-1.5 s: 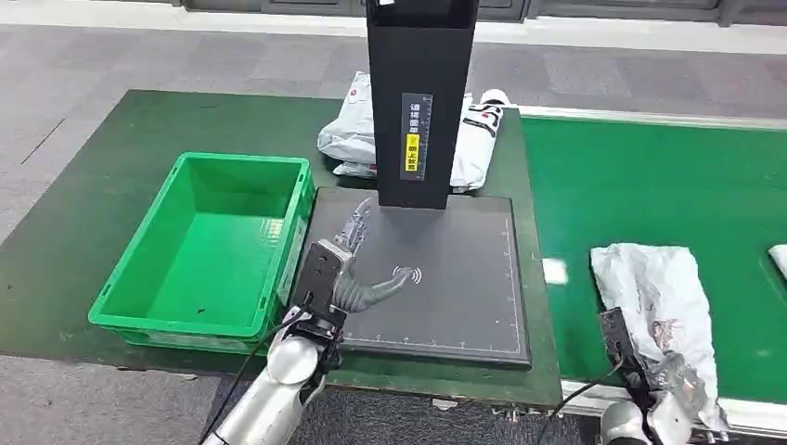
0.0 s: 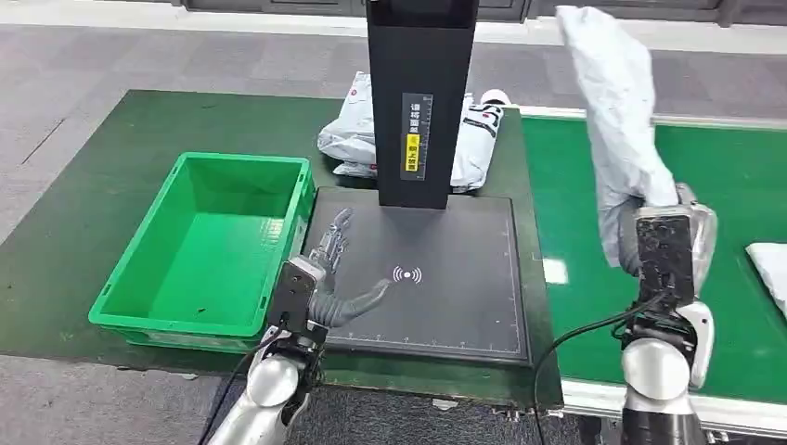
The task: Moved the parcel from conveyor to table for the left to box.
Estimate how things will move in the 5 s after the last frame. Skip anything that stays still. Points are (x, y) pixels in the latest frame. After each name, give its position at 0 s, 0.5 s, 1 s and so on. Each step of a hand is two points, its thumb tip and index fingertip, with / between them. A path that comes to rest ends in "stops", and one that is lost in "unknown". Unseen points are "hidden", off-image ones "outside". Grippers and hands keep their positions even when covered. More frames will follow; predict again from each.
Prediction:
white parcel with small red print: (621, 141) (473, 184) (446, 215) (437, 225) (436, 232) (439, 243) (439, 243) (440, 243) (447, 249) (450, 267) (435, 247)
white parcel with large red print: (775, 277) (772, 278) (770, 282) (767, 286) (765, 290) (763, 295) (760, 301) (758, 307) (755, 312) (752, 317) (746, 320)
left robot hand: (389, 283)/(349, 211) (368, 257)/(320, 184) (359, 257)/(310, 182) (363, 258)/(312, 184) (367, 259)/(318, 186) (371, 261)/(323, 189) (381, 276)/(346, 209) (400, 301)/(394, 248) (421, 309)/(422, 275) (427, 302)/(422, 280) (401, 271)/(392, 251)
right robot hand: (630, 211)/(678, 187) (475, 234)/(505, 207) (414, 267)/(461, 226) (401, 280)/(444, 210) (374, 300)/(401, 215) (387, 285)/(426, 195) (435, 248)/(511, 170) (488, 233)/(592, 171) (501, 226)/(607, 171) (513, 228)/(620, 179) (532, 241)/(641, 199)

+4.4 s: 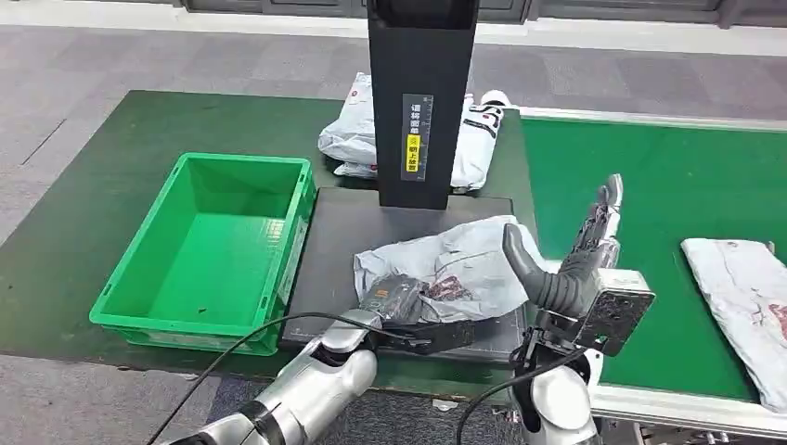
white parcel with small red print: (453, 270) (440, 253) (412, 221) (384, 218) (341, 200) (298, 182) (250, 179) (222, 197) (230, 227) (236, 252) (233, 255)
white parcel with large red print: (753, 316) (748, 320) (742, 320) (734, 320) (728, 319) (722, 319) (716, 318) (709, 317) (703, 316) (696, 315) (688, 314)
left robot hand: (430, 307)/(425, 285) (416, 282)/(407, 258) (344, 231)/(331, 222) (317, 232)/(305, 222) (267, 210)/(255, 199) (217, 188)/(205, 176) (173, 181)/(157, 167) (157, 180)/(137, 163) (177, 176)/(158, 152) (204, 183)/(186, 147) (257, 230)/(240, 172)
right robot hand: (509, 225)/(616, 175) (529, 240)/(637, 197) (547, 246)/(655, 210) (544, 248)/(651, 213) (541, 254)/(645, 219) (538, 261)/(639, 226) (536, 264)/(635, 230) (536, 267)/(634, 234) (540, 275)/(638, 241) (550, 286)/(644, 252) (587, 310)/(661, 275)

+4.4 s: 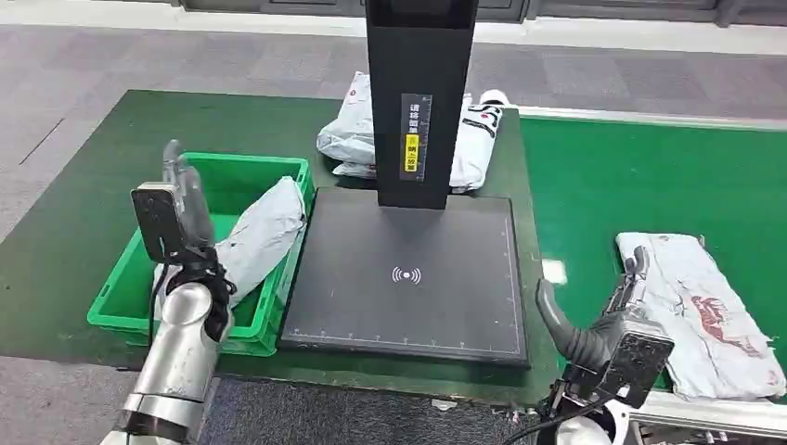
white parcel with large red print: (697, 315) (690, 314) (682, 313) (672, 312) (660, 311) (644, 304) (615, 276) (586, 248) (552, 228) (516, 212) (480, 197)
left robot hand: (193, 173)/(175, 143) (247, 221)/(229, 167) (300, 268)/(284, 192) (332, 296)/(317, 207) (330, 296)/(316, 208) (328, 296)/(314, 209) (322, 295)/(304, 210) (315, 293)/(293, 211) (320, 292)/(297, 211) (333, 291)/(311, 210) (346, 290)/(325, 209)
right robot hand: (542, 282)/(641, 247) (580, 306)/(657, 270) (617, 330)/(674, 293) (634, 344)/(675, 310) (621, 345)/(653, 316) (610, 340)/(634, 316) (602, 312)/(624, 289) (595, 284)/(615, 263) (566, 268)/(587, 245) (524, 259)/(548, 234) (482, 250)/(508, 222)

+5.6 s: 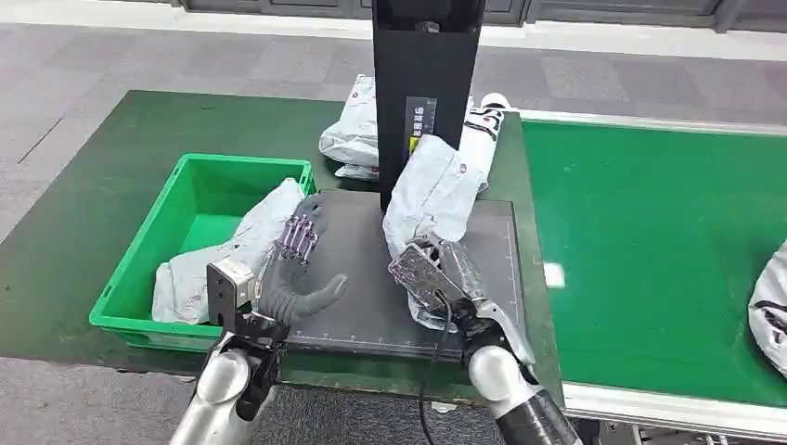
white parcel with large red print: (435, 226) (427, 274) (427, 294) (427, 294) (428, 295) (430, 294) (417, 279) (384, 246) (350, 212) (304, 187) (248, 166)
white parcel with black and red markings: (776, 311) (773, 312) (771, 313) (768, 314) (765, 315) (761, 316) (756, 316) (750, 315) (744, 315) (738, 314) (732, 313)
left robot hand: (344, 278)/(318, 197) (355, 266)/(328, 187) (358, 268)/(330, 188) (375, 283)/(346, 204) (398, 318)/(398, 251) (413, 336)/(425, 291) (399, 313)/(404, 286) (359, 264)/(358, 239) (319, 214)/(313, 192) (261, 199)/(250, 175) (193, 207)/(176, 178)
right robot hand: (409, 270)/(425, 234) (381, 302)/(407, 226) (379, 285)/(412, 208) (437, 261)/(520, 174) (464, 248)/(569, 159) (465, 250)/(569, 162) (470, 256)/(574, 172) (488, 259)/(595, 184) (505, 263)/(615, 197) (507, 267)/(617, 202) (500, 270)/(605, 202)

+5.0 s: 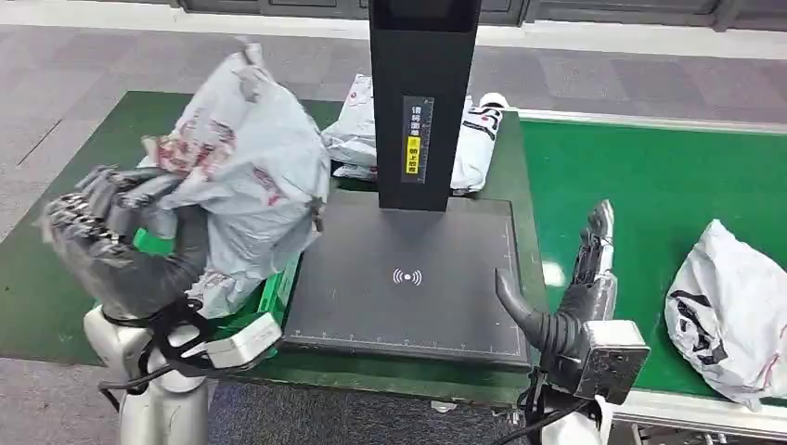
white parcel with large red print: (248, 166) (264, 191) (280, 215) (288, 218) (299, 221) (301, 222) (303, 222) (303, 222) (305, 223) (315, 225) (309, 231)
white parcel with black and red markings: (732, 313) (724, 311) (717, 309) (711, 309) (706, 307) (701, 306) (696, 305) (692, 305) (685, 305) (674, 304) (665, 302)
left robot hand: (193, 207)/(176, 178) (239, 209)/(221, 179) (285, 211)/(267, 179) (321, 252)/(320, 225) (328, 262)/(337, 193) (271, 197)/(246, 153) (255, 187)/(225, 156) (286, 216)/(263, 157) (335, 256)/(327, 191) (348, 295)/(360, 264) (344, 295)/(355, 267)
right robot hand: (500, 270)/(605, 202) (499, 272)/(603, 204) (498, 273)/(600, 207) (508, 277)/(612, 210) (518, 275)/(625, 211) (521, 271)/(632, 211) (520, 269)/(631, 207) (517, 268)/(625, 207) (517, 268)/(619, 210) stops

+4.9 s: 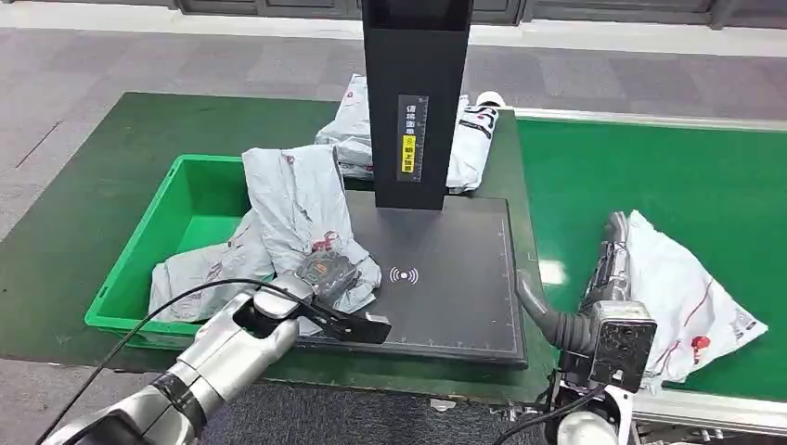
white parcel with large red print: (309, 231) (309, 231) (280, 208) (163, 183) (157, 169) (205, 169) (212, 205) (217, 240) stops
white parcel with black and red markings: (667, 302) (657, 301) (644, 299) (638, 297) (631, 296) (624, 295) (619, 294) (614, 294) (608, 296) (601, 296) (598, 295)
left robot hand: (344, 295)/(355, 267) (344, 295)/(355, 267) (329, 264)/(320, 230) (221, 169)/(210, 140) (156, 119)/(145, 93) (166, 125)/(156, 101) (200, 180)/(186, 156) (230, 235)/(209, 204) (236, 196)/(198, 155) (220, 133)/(143, 71) (186, 127)/(81, 47)
right robot hand: (520, 272)/(619, 213) (521, 270)/(619, 211) (528, 268)/(628, 217) (543, 275)/(639, 234) (560, 284)/(655, 253) (568, 288)/(664, 262) (562, 286)/(654, 257) (553, 283)/(643, 251) (557, 287)/(649, 255) (565, 291)/(658, 259) (563, 289)/(655, 257)

